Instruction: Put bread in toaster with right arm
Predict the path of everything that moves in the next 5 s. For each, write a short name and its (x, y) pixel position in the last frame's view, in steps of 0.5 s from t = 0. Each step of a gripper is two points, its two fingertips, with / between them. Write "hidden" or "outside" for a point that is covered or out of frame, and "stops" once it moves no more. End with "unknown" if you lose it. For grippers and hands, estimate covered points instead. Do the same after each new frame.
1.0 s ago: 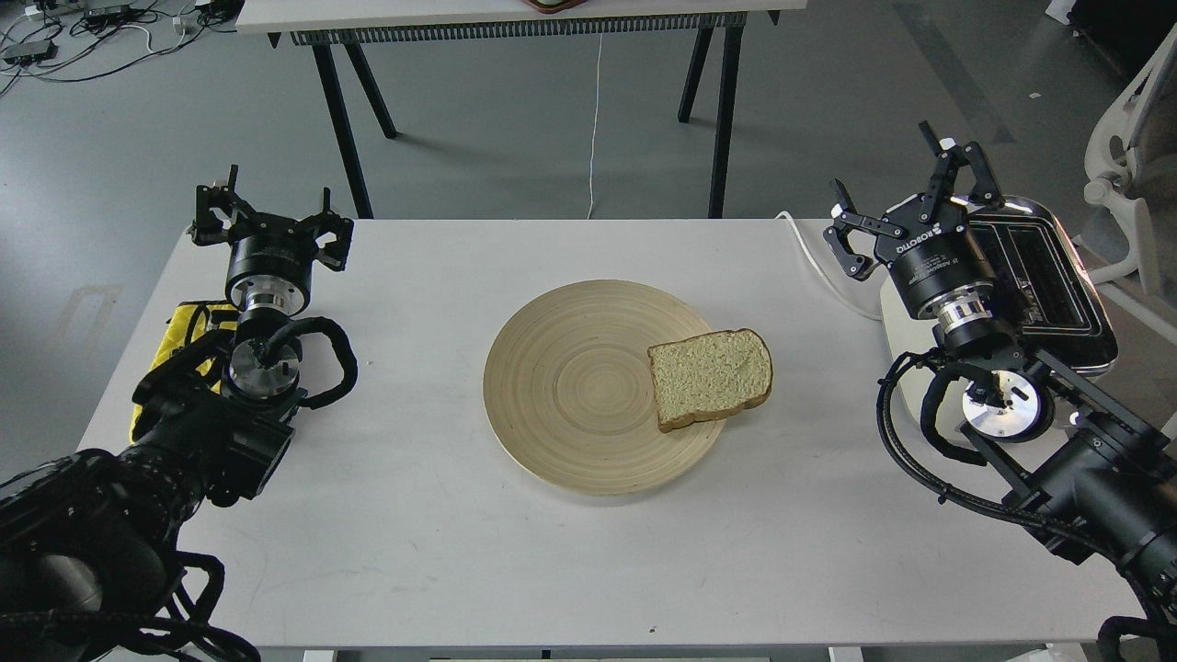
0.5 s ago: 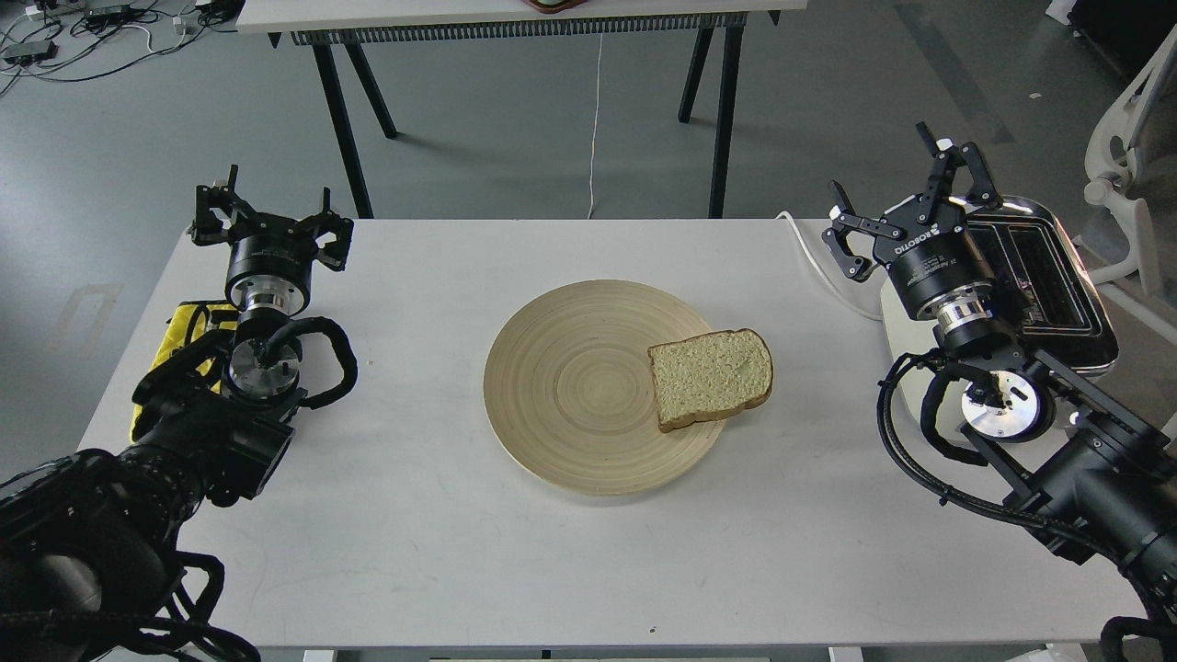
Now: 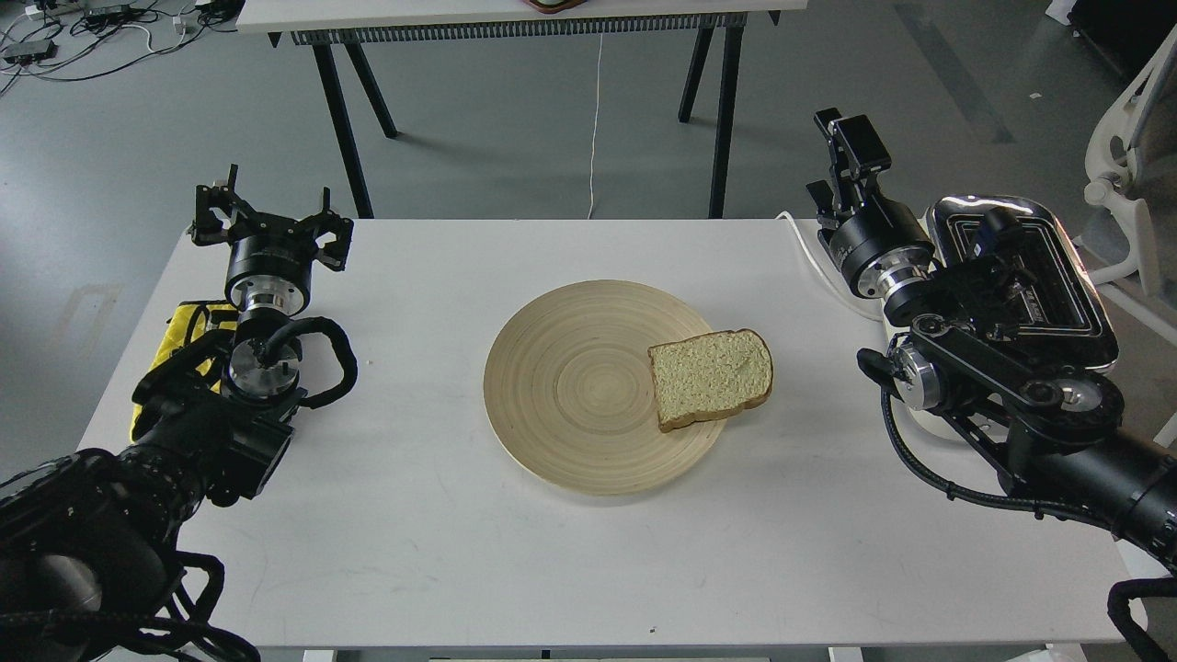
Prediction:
slice of bread: (710, 379) (710, 379) (710, 379) (716, 354) (731, 299) (900, 159) (1158, 90) (1077, 197) (1046, 242) (1026, 252) (1005, 274)
robot's right gripper: (822, 128)/(821, 190) (794, 288)/(821, 331) (759, 343)/(781, 379) (754, 362)/(759, 369) (776, 302)/(776, 302) (1020, 35)/(1020, 35) outside (1140, 186)/(1140, 186) (1109, 218)/(1109, 218) (1045, 227)/(1073, 243) (1043, 205)/(1096, 238)

